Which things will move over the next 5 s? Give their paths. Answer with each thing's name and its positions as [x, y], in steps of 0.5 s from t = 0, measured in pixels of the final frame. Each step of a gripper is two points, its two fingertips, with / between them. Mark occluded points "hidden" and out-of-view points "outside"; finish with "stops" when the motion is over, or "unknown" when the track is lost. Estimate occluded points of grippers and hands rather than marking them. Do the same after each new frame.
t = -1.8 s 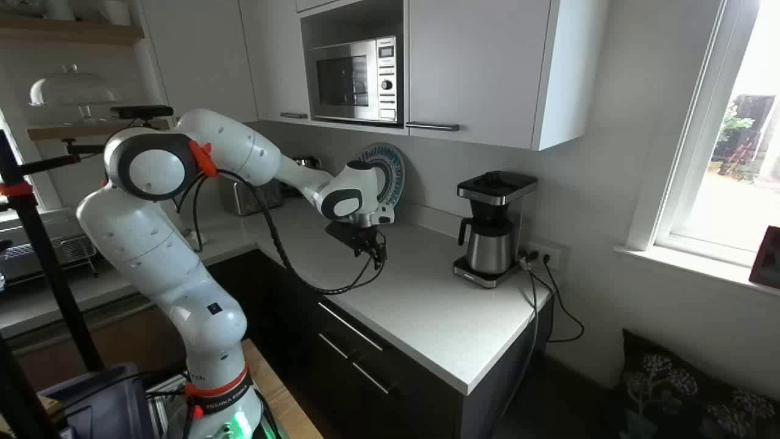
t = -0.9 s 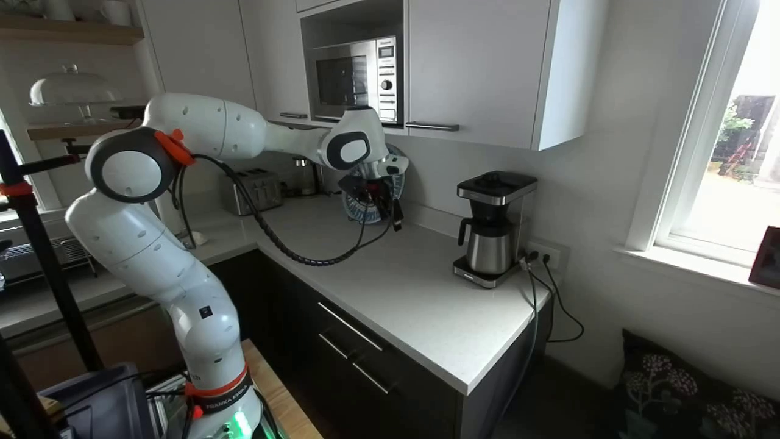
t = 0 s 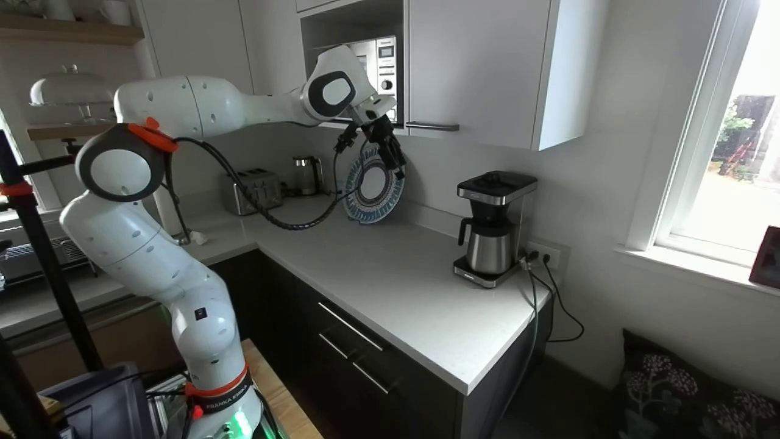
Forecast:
gripper: [403, 178]/[405, 166] [404, 176]/[406, 163] [407, 160]/[413, 140] [413, 143]/[418, 120] [420, 145]/[426, 121] [422, 145]/[428, 122] [418, 149]/[425, 129] [415, 153]/[423, 134] [411, 157]/[416, 138] [405, 162]/[410, 142] [407, 161]/[410, 141]

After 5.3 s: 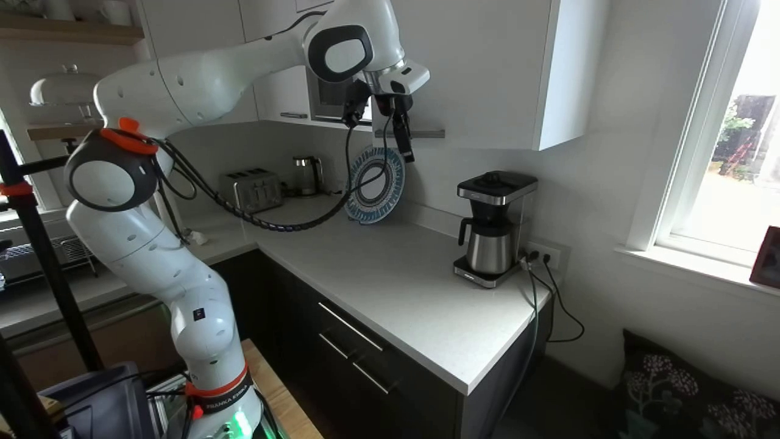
gripper: [411, 163]/[409, 142] [417, 170]/[411, 148] [431, 173]/[417, 151] [441, 176]/[423, 153] [441, 178]/[425, 153] [445, 165]/[433, 139] [450, 119]/[440, 100] [406, 102]/[406, 98] [346, 102]/[352, 102] [350, 80]/[351, 79] [396, 75]/[386, 70]

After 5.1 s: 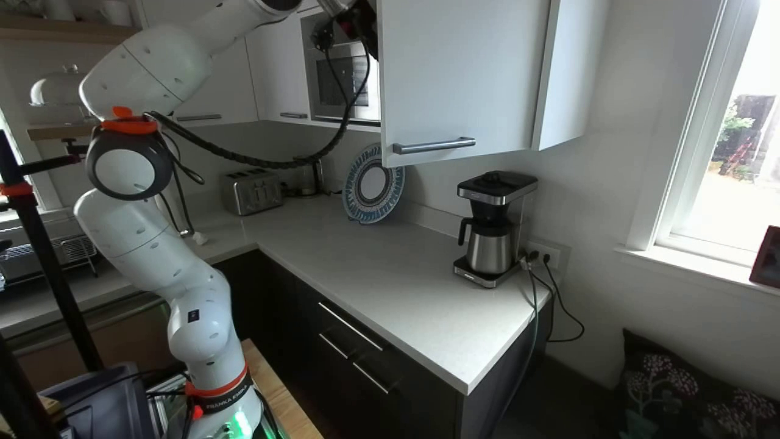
gripper: [402, 78]/[392, 72] [431, 102]/[421, 88] [432, 103]/[423, 86] [444, 97]/[438, 72] [456, 92]/[451, 65] [460, 88]/[456, 62] [462, 75]/[461, 65] [460, 57]/[460, 57] [459, 43]/[459, 43] [435, 49]/[435, 49] [424, 63]/[424, 62]

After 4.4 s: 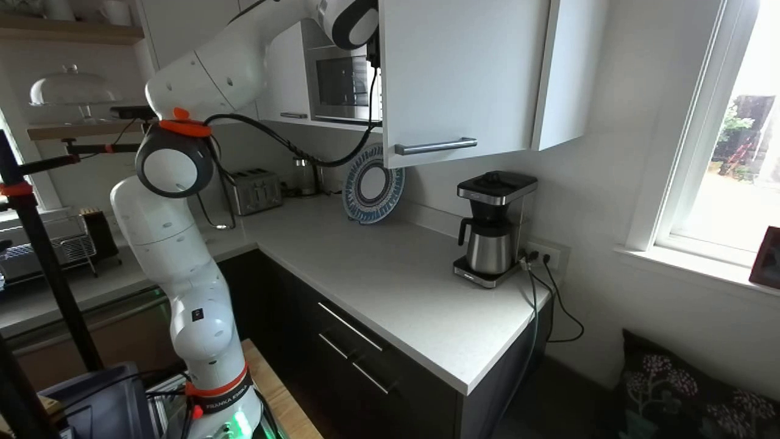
white plate: hidden hidden hidden [389, 101] [374, 117] [374, 127] [372, 140] [357, 168] [356, 202] [361, 229] [365, 246]
gripper: [440, 47]/[440, 47] [425, 60]/[425, 60] [411, 76]/[412, 75] [395, 92]/[395, 92] [384, 107]/[384, 106] [384, 122]/[384, 122] [384, 121]/[384, 121] [370, 156]/[370, 156] [369, 197]/[369, 197] [371, 226]/[370, 226] [375, 243]/[375, 243]

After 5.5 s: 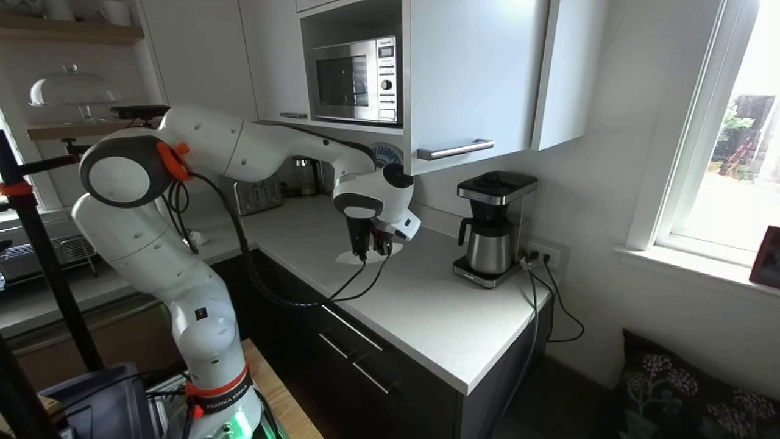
white plate: [369, 252] [373, 252] [377, 260] [380, 270] [383, 274] stops
gripper: [376, 250]/[376, 250] [378, 250]/[378, 250] [383, 255]/[383, 255] [387, 269]/[387, 268] [395, 276]/[394, 271] [406, 283]/[398, 266] [416, 260]/[404, 243] [412, 229]/[401, 221] [418, 214]/[406, 204] [433, 165]/[420, 155] [436, 122]/[422, 111]

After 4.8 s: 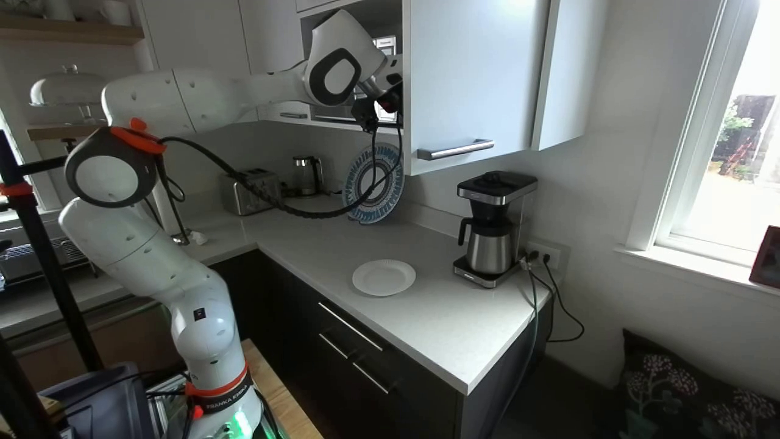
gripper: [434, 138]/[421, 128] [442, 103]/[428, 90] [453, 97]/[439, 81] [435, 92]/[423, 69] [424, 101]/[413, 76] [442, 98]/[428, 75] [457, 94]/[442, 73] [463, 95]/[447, 75] [473, 95]/[457, 77] [472, 99]/[461, 87] [454, 100]/[453, 99]

